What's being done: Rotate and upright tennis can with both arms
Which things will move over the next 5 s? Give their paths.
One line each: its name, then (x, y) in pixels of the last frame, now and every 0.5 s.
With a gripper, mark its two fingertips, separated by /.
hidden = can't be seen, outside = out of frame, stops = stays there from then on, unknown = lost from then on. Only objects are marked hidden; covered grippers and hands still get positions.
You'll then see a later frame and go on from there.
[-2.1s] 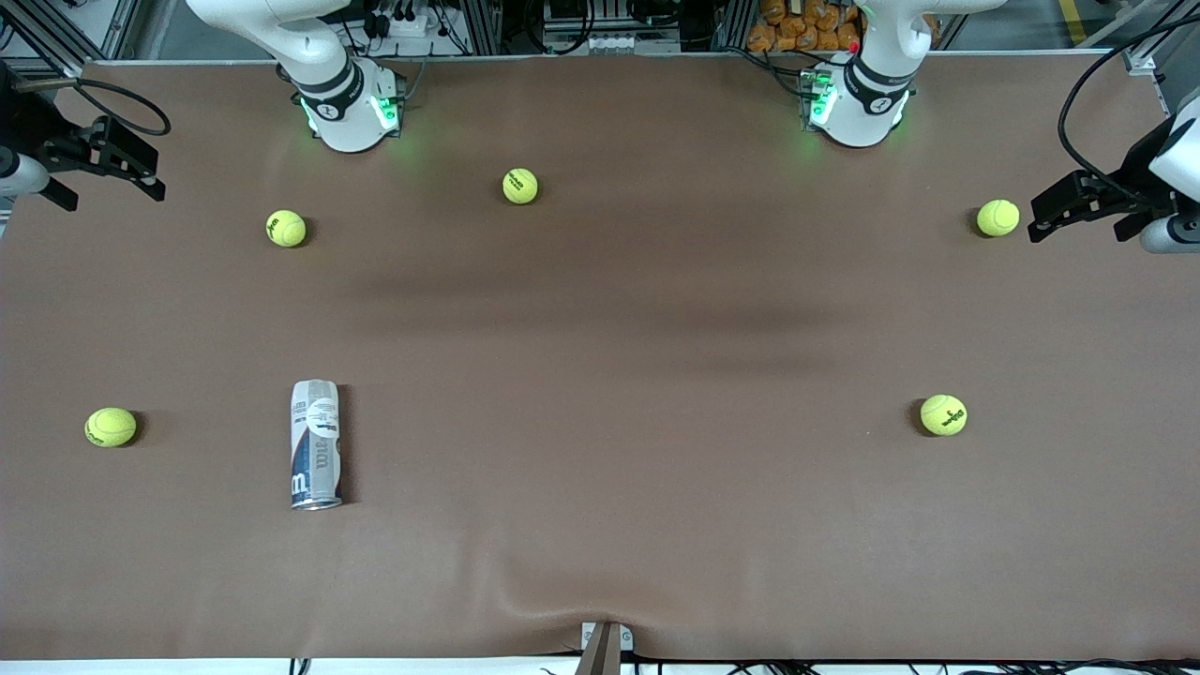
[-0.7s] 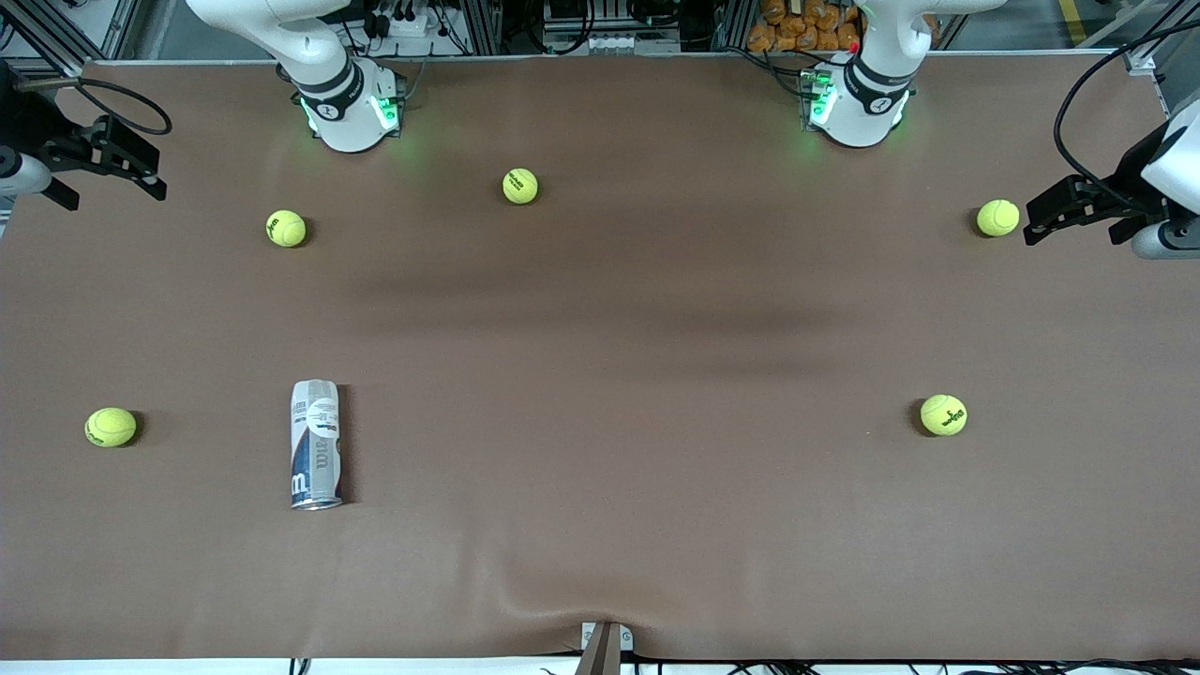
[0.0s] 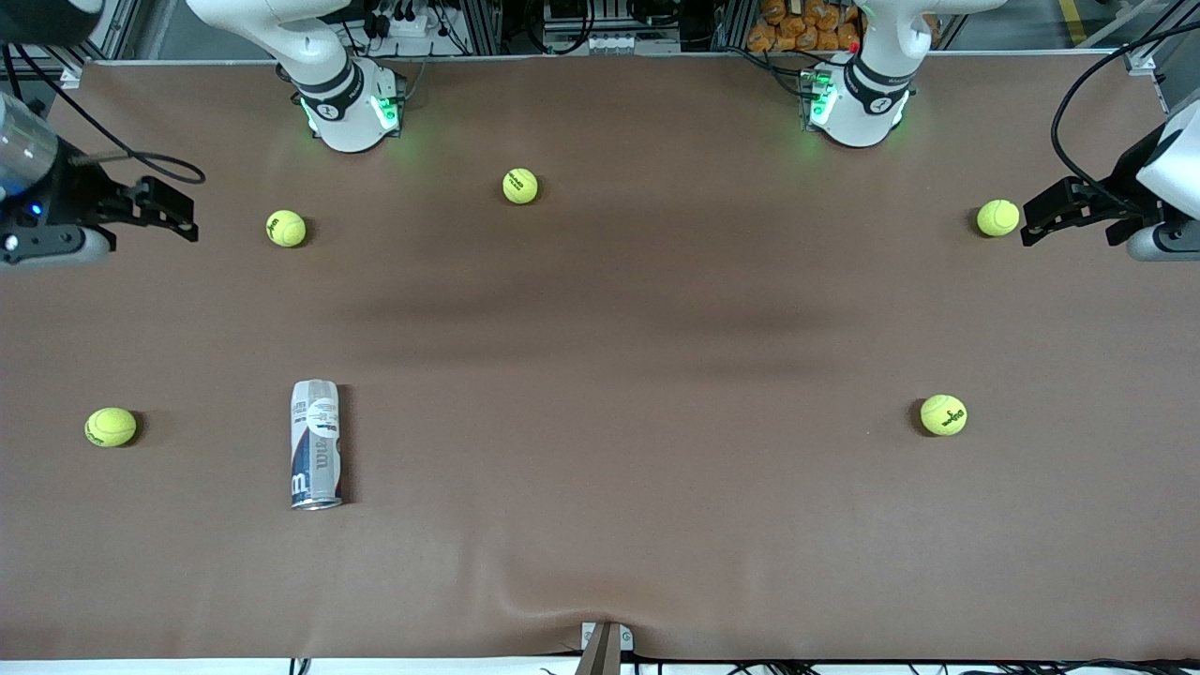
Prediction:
white and blue tennis ball can: (315, 444) (315, 444) (315, 444) (315, 444) (315, 444) (315, 444) (322, 453) (379, 453) (511, 413) (580, 383) (622, 357)
robot's right gripper: (116, 242)/(191, 233) (133, 284)/(206, 276) (206, 361)/(269, 354) (267, 387)/(324, 380) (270, 401)/(324, 397) (282, 411)/(334, 407) (294, 427)/(332, 424) (340, 451)/(373, 440) (479, 424)/(500, 400) (577, 371)/(583, 345) (625, 351)/(627, 316)

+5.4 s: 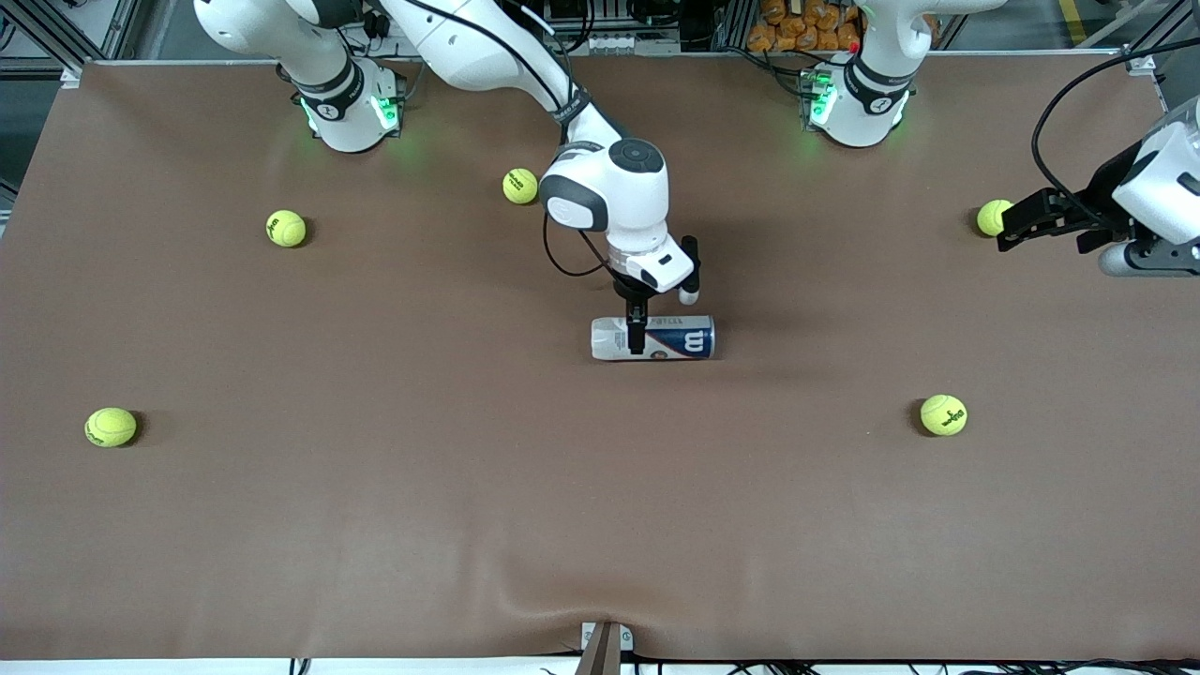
white and blue tennis ball can: (652, 337) (651, 319) (651, 303) (651, 290) (651, 279) (651, 298) (651, 295) (651, 282) stops
robot's left gripper: (1003, 245)/(1077, 246) (960, 252)/(1023, 257) (901, 258)/(945, 262) (871, 261)/(901, 259) (854, 265)/(876, 263) (828, 265)/(843, 267) (789, 273)/(798, 279) (757, 280)/(764, 286) (731, 279)/(738, 286) (713, 276)/(721, 280) (697, 275)/(706, 279)
robot's right gripper: (636, 352)/(637, 314) (556, 323)/(574, 278) (224, 265)/(301, 223) (84, 239)/(176, 222) (39, 263)/(117, 257) (64, 246)/(141, 239) (37, 216)/(120, 208) outside/(72, 198) (47, 204)/(132, 191) (91, 194)/(173, 178) (67, 188)/(149, 177)

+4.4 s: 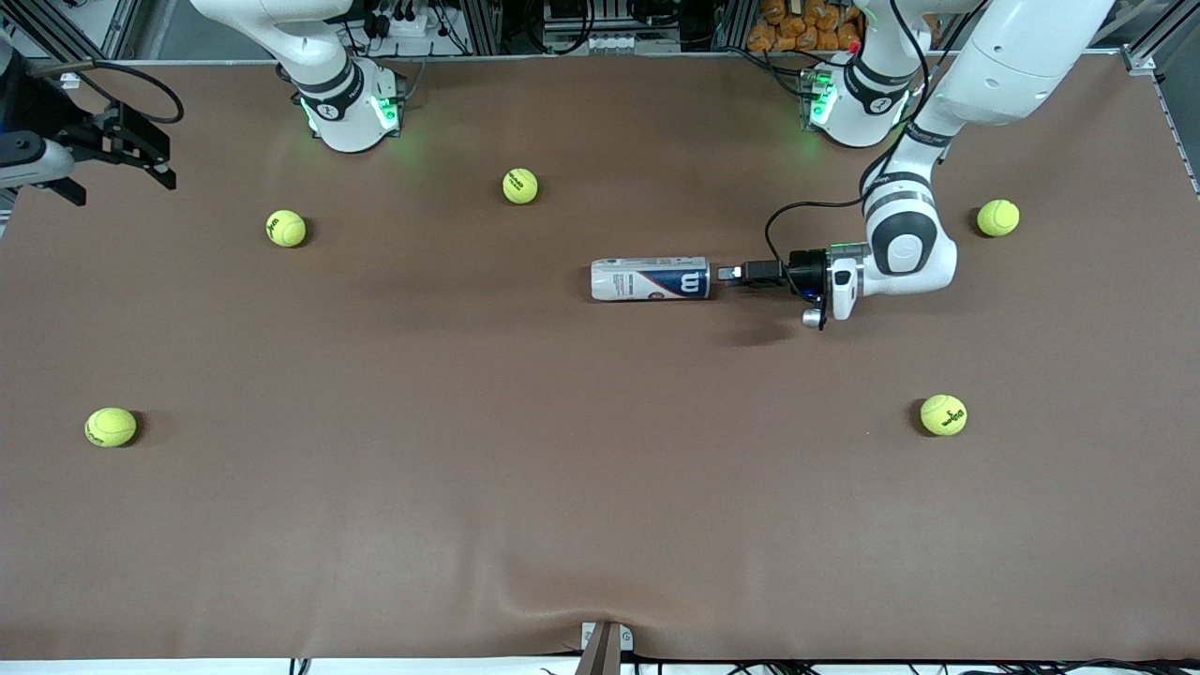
white and blue tennis ball can: (651, 279) (648, 281) (644, 282) (641, 283) (637, 285) (633, 286) (635, 287) (627, 271) (642, 268) (632, 267) (624, 268)
robot's left gripper: (717, 276)/(725, 281) (697, 274)/(706, 278) (695, 281)/(699, 283) (690, 285)/(690, 285) (672, 293)/(673, 293) (666, 288)/(668, 288) (660, 290)/(662, 289) (619, 261)/(622, 261) (628, 254)/(631, 253) (600, 252)/(603, 251) (601, 257)/(604, 256)
robot's right gripper: (87, 198)/(170, 183) (78, 188)/(160, 175) (59, 187)/(141, 176) (60, 186)/(142, 175) (40, 186)/(124, 179) (44, 177)/(127, 171) stops

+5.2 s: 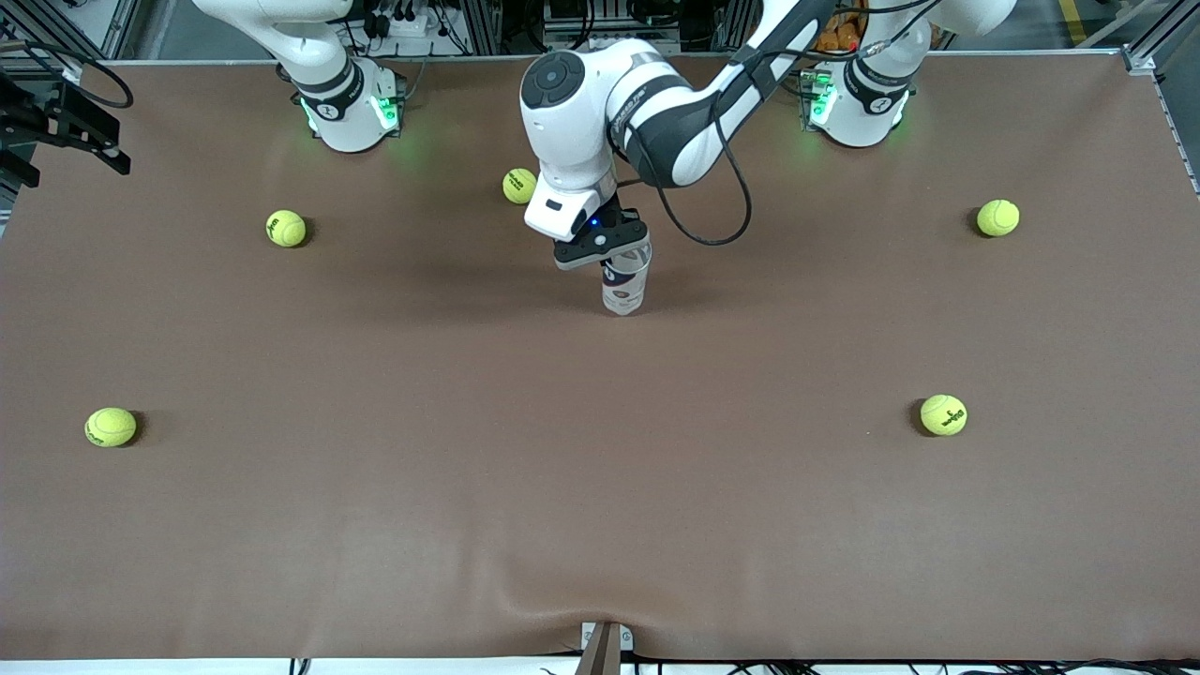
robot's left gripper: (602, 259)/(605, 258) (601, 261)/(604, 260) (593, 264)/(614, 257) (574, 267)/(622, 250) (607, 293)/(664, 272) (703, 347)/(765, 329) (768, 375)/(833, 360) (837, 393)/(902, 385) (905, 382)/(974, 377) (974, 313)/(1052, 306) (1031, 261)/(1116, 256)

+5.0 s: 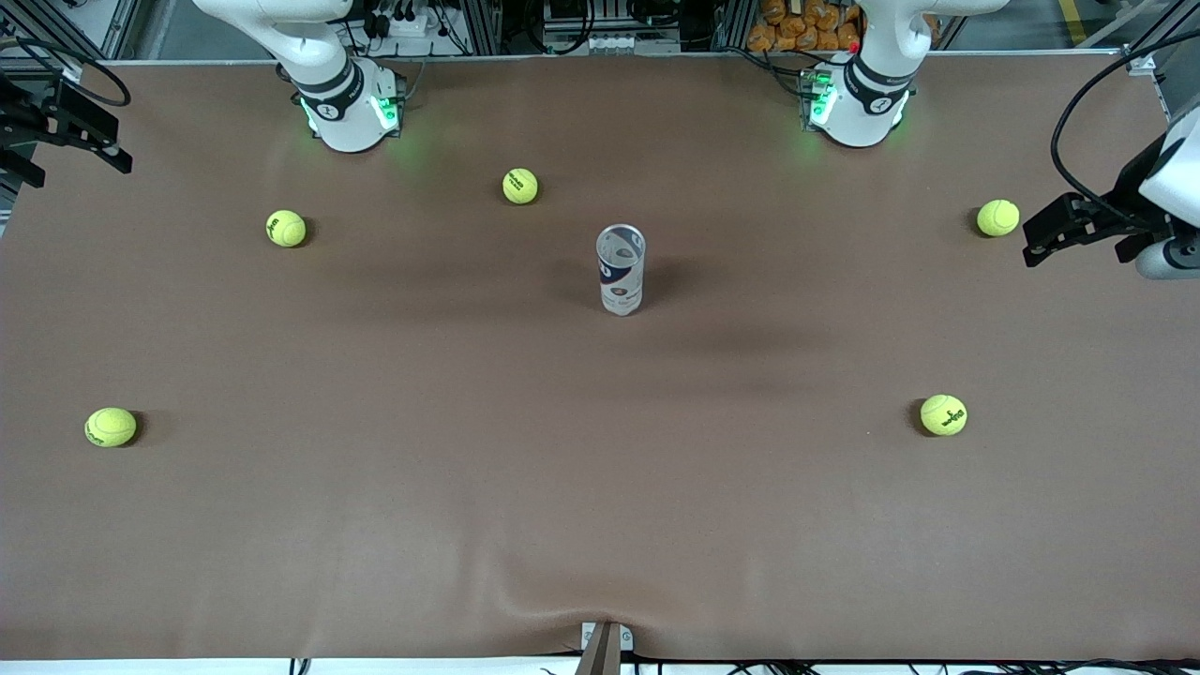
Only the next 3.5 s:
robot's left gripper: (1031, 261)/(1116, 256) (1043, 240)/(1130, 235) (1037, 229)/(1118, 224) (1027, 231)/(1106, 226) stops

